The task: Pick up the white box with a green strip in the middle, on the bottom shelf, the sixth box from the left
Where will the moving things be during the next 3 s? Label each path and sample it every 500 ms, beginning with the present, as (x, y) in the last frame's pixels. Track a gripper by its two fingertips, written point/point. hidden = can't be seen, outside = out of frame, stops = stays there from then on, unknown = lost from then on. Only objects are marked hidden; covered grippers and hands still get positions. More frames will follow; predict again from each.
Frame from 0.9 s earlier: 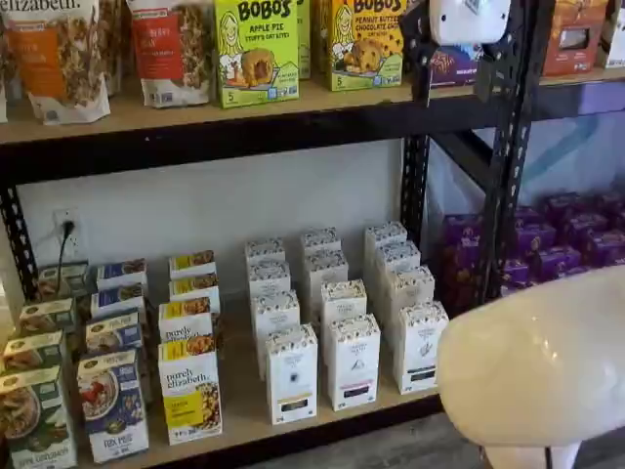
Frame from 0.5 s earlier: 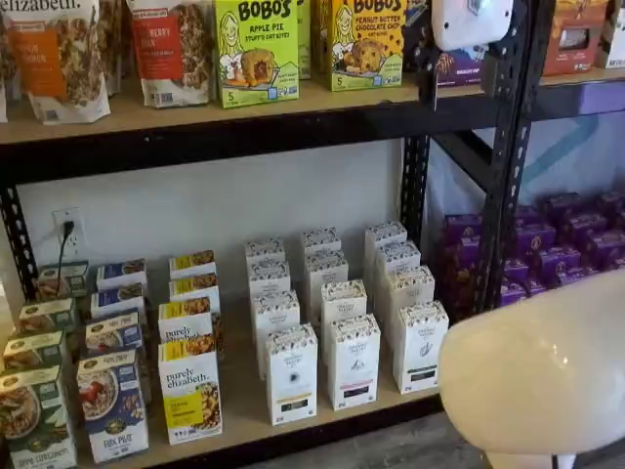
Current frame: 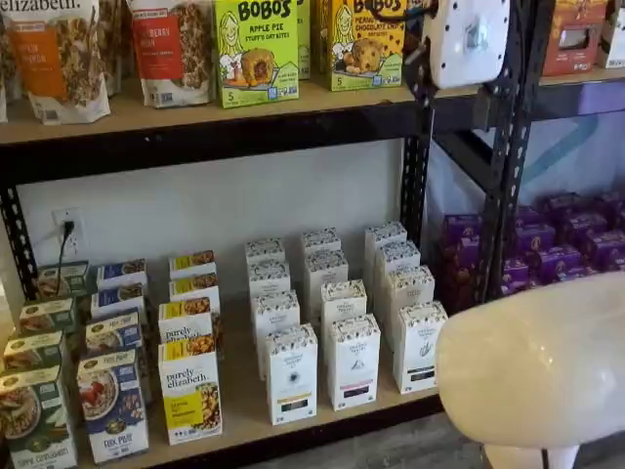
white robot gripper with black fingers: (429, 138)/(485, 131) (425, 197)/(481, 191) (419, 241)/(471, 233) (412, 284)/(462, 276) (404, 320)/(451, 311) stops

